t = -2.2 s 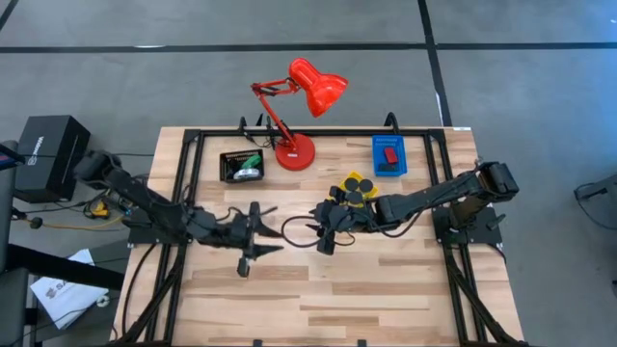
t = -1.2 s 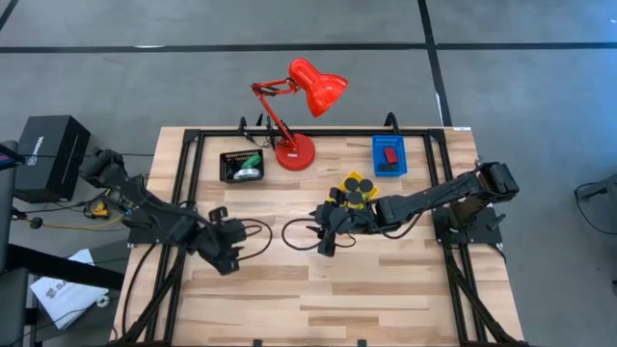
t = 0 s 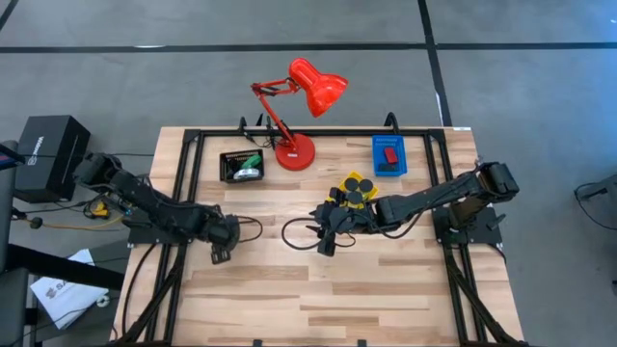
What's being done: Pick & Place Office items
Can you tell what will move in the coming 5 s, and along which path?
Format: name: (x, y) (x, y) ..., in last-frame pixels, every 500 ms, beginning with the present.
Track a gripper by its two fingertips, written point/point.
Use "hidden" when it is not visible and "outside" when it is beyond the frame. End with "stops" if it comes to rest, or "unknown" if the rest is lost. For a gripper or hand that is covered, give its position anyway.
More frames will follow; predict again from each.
small black stamp: hidden hidden hidden hidden hidden hidden hidden (271, 235) (282, 225) (284, 214) (285, 211)
robot's left gripper: (224, 235)/(226, 246) (246, 235)/(249, 244) (263, 232)/(264, 236) (255, 230)/(259, 244) (258, 229)/(261, 244) (257, 234)/(261, 248) (257, 236)/(260, 249) (264, 235)/(267, 244) (287, 218)/(289, 229) (292, 207)/(294, 218) (291, 205)/(295, 215)
robot's right gripper: (307, 226)/(310, 215) (306, 224)/(308, 213) (306, 224)/(309, 213) (306, 224)/(309, 213) (306, 224)/(309, 213) (306, 224)/(309, 213) (306, 224)/(309, 213) (306, 224)/(309, 213) (305, 220)/(310, 210) (301, 217)/(305, 210) (297, 211)/(300, 206)

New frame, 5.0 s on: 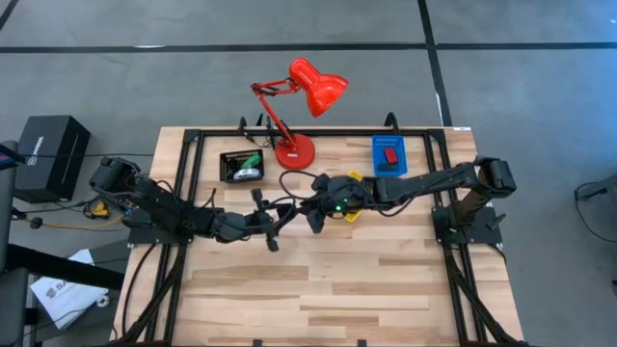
small black stamp: (285, 211) (286, 208) (286, 206) (285, 203) (289, 201) (292, 199) (296, 197) (297, 196) (297, 196) (299, 196) (307, 202)
robot's left gripper: (291, 205)/(295, 215) (294, 201)/(297, 212) (291, 199)/(295, 209) (291, 196)/(295, 206) (292, 197)/(296, 208) (298, 194)/(301, 205) (303, 191)/(306, 202) (304, 191)/(306, 201) (303, 190)/(306, 201) (303, 189)/(307, 203) (303, 194)/(307, 211)
robot's right gripper: (297, 211)/(300, 206) (296, 206)/(300, 202) (297, 211)/(300, 206) (294, 204)/(297, 199) (296, 202)/(299, 197) (295, 200)/(298, 195) (294, 197)/(297, 192) (294, 198)/(297, 194) (295, 196)/(297, 194) (296, 196)/(297, 194) (305, 199)/(307, 196)

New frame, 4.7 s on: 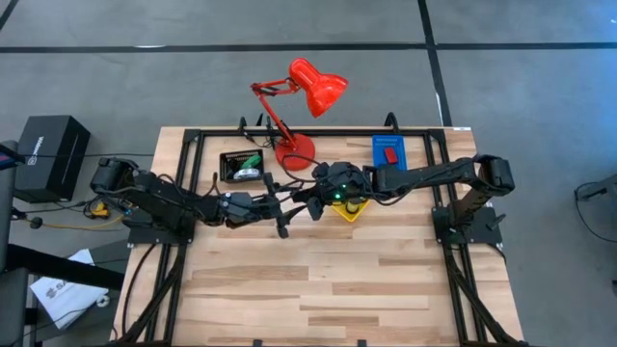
small black stamp: (300, 196) (312, 206) hidden hidden hidden hidden hidden hidden hidden hidden hidden
grey-capped green bottle: hidden hidden hidden (363, 191) (365, 195) (366, 204) stops
grey-capped yellowish bottle: (354, 202) (354, 202) (354, 202) (354, 202) (349, 207) (343, 217) stops
robot's right gripper: (297, 197)/(299, 195) (309, 206)/(311, 204) (337, 202)/(338, 200) (384, 161)/(387, 159) (381, 160)/(384, 158) (382, 153)/(385, 151) (385, 149)/(388, 147) (383, 153)/(386, 151) (382, 159)/(385, 157) (384, 165)/(390, 159) (393, 163)/(401, 155)

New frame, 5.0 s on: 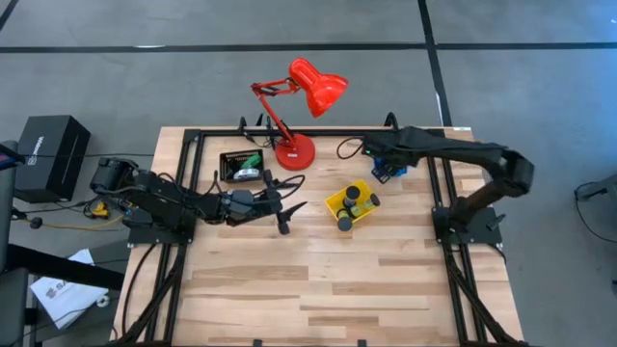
grey-capped yellowish bottle: (344, 220) (344, 220) (344, 220) (344, 220) (344, 220) (344, 220) (344, 220) (346, 222) (357, 227) (353, 216) (352, 215)
robot's left gripper: (302, 185)/(307, 201) (302, 186)/(307, 201) (307, 197)/(309, 213) (309, 205)/(309, 222) (328, 225)/(326, 236) stops
robot's right gripper: (393, 163)/(401, 155) (381, 180)/(388, 173) (383, 201)/(388, 194) (381, 214)/(383, 205) (369, 208)/(370, 199) (360, 203)/(361, 191) (371, 211)/(368, 195) (375, 213)/(369, 199) (380, 209)/(373, 196) (384, 205)/(377, 195) (376, 205)/(369, 193)

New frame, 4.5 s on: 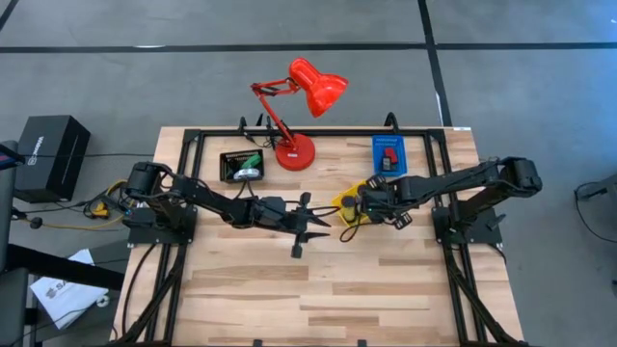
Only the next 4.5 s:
robot's left gripper: (331, 227)/(330, 234) (331, 227)/(330, 234) (331, 227)/(330, 234) (331, 228)/(329, 235) (331, 227)/(330, 234) (331, 227)/(330, 234) (331, 227)/(330, 234) (331, 226)/(330, 233) (331, 224)/(331, 231) (321, 215)/(322, 221)
robot's right gripper: (384, 205)/(377, 195) (376, 205)/(369, 193) (375, 208)/(371, 199) (377, 211)/(371, 197) (372, 212)/(367, 202) (362, 215)/(358, 206) (352, 213)/(351, 206) (347, 222)/(347, 214) (341, 215)/(340, 208) (341, 199)/(342, 191)

